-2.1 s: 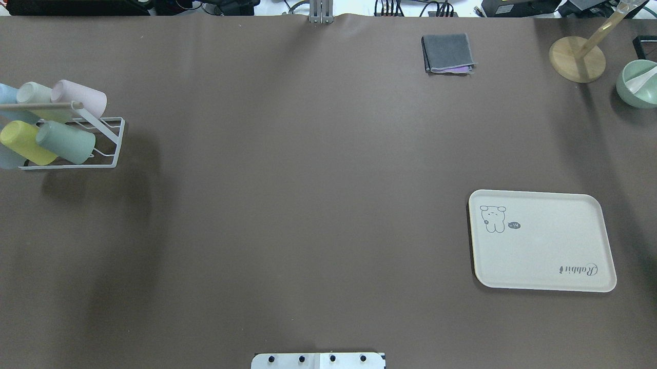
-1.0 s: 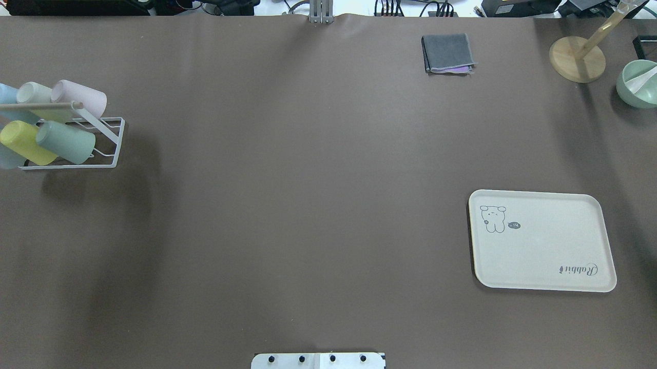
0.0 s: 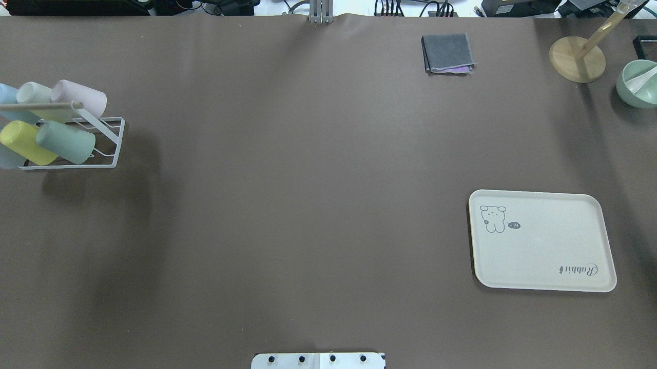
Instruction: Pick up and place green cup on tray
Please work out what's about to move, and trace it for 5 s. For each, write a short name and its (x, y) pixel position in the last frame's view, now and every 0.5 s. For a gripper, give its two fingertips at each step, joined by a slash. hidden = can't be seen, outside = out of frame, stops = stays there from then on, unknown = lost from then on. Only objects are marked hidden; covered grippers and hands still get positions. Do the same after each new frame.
white rectangular tray: (541, 240) (541, 240) (541, 240) (541, 240) (541, 240) (541, 240) (541, 240) (541, 240) (535, 236) (521, 232) (486, 213)
robot's left gripper: outside outside outside outside outside outside outside (1, 81)/outside (18, 91)/outside (36, 112)/(6, 145) (46, 136)/(12, 164)
robot's right gripper: outside outside outside (625, 162)/outside (625, 187)/outside (614, 206)/(649, 213) (594, 219)/(625, 225) (590, 225)/(612, 229) (595, 228)/(598, 228) (590, 227)/(591, 227) (550, 201)/(551, 201)

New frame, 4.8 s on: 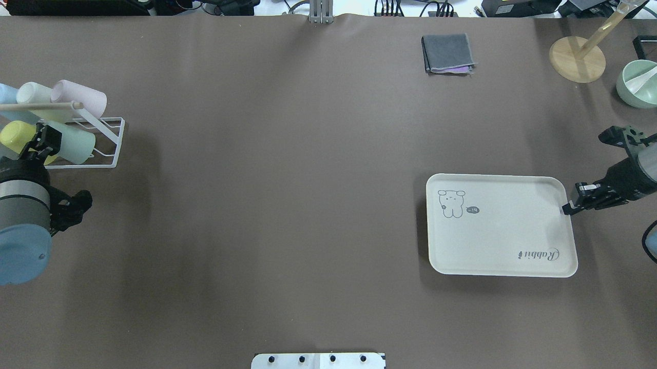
white rectangular tray: (501, 224) (448, 193) (386, 186) (343, 190) (318, 195) (311, 211) (308, 228) (312, 230) stops
green cup: (67, 142) (67, 142) (67, 142) (67, 142) (67, 142) (67, 141) (68, 140) (70, 137) (67, 132) (60, 127) (45, 122)
robot's left gripper: (43, 129)/(10, 158) (53, 144)/(16, 170) (68, 141)/(35, 165) (77, 138)/(49, 162) (75, 136)/(48, 160) (82, 127)/(56, 150) (86, 125)/(61, 148) (89, 123)/(67, 144) (85, 123)/(67, 139) (79, 118)/(59, 133) (66, 117)/(41, 130)
robot's right gripper: (564, 212)/(566, 212) (506, 173)/(507, 173) (442, 163)/(444, 164) (403, 177)/(404, 177) (383, 182)/(385, 183) (374, 193)/(375, 193) (372, 209)/(374, 209) (376, 210)/(378, 211) (381, 197)/(402, 200) (442, 154)/(476, 162) (562, 122)/(600, 124)

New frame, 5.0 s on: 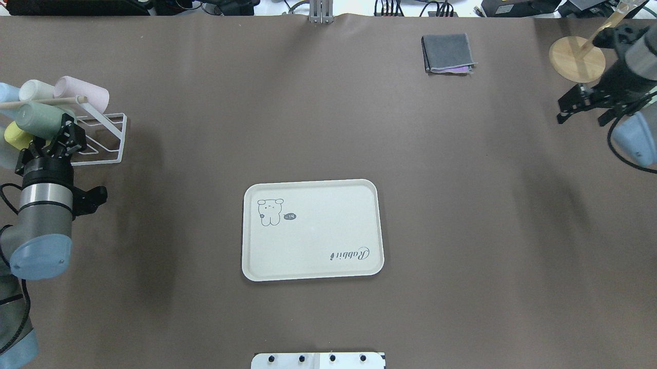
green cup: (45, 122) (29, 114) (35, 101) (77, 83) (99, 66) (104, 61) (120, 64) (161, 71) (203, 82) (237, 102) (271, 123)
robot's left gripper: (67, 117)/(42, 130) (51, 110)/(25, 124) (57, 95)/(34, 110) (96, 75)/(79, 93) (119, 54)/(107, 75) (119, 48)/(115, 70) (130, 49)/(133, 72) (167, 53)/(175, 80) (212, 61)/(225, 92) (244, 71)/(261, 106) (266, 97)/(286, 131)
robot's right gripper: (558, 122)/(596, 125) outside outside outside outside outside outside outside outside stops

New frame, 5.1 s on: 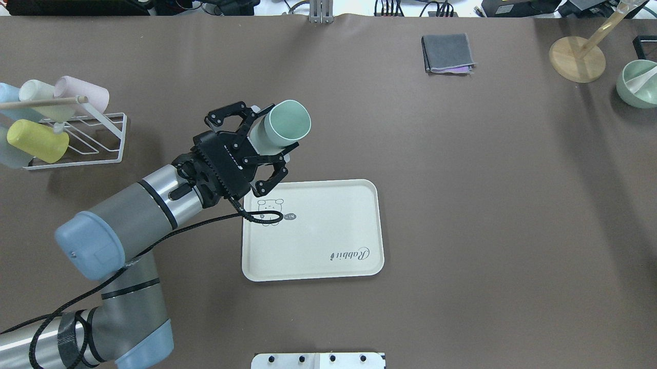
green cup: (279, 128) (310, 152) (317, 172) (320, 194) (326, 205) (326, 209) (307, 211) (282, 214) (284, 217) (295, 215) (311, 211)
robot's left gripper: (275, 108)/(295, 140) (307, 136)/(327, 164) (313, 158)/(331, 184) (314, 180)/(329, 205) (322, 192)/(335, 218) (324, 197)/(336, 223) (312, 195)/(325, 222) (281, 193)/(296, 228) (283, 195)/(298, 230) (296, 193)/(311, 229) (315, 187)/(332, 223)

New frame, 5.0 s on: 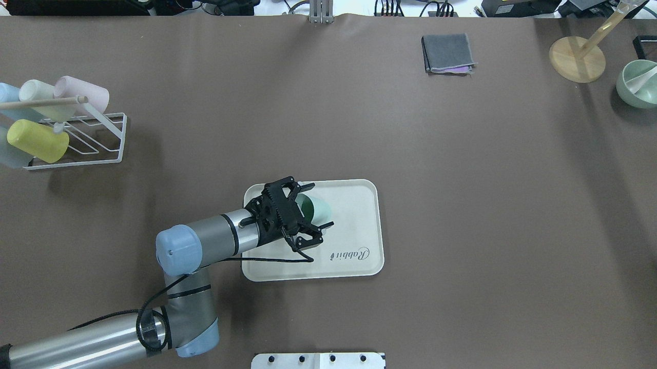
green cup: (311, 211) (316, 208) (322, 205) stops
robot's left gripper: (314, 188)/(331, 223) (325, 185)/(342, 220) (328, 182)/(345, 218) (330, 163)/(351, 201) (289, 117)/(314, 155) (240, 85)/(268, 122) (199, 47)/(232, 85) (176, 34)/(211, 72) (131, 41)/(167, 74) (19, 37)/(59, 57) outside

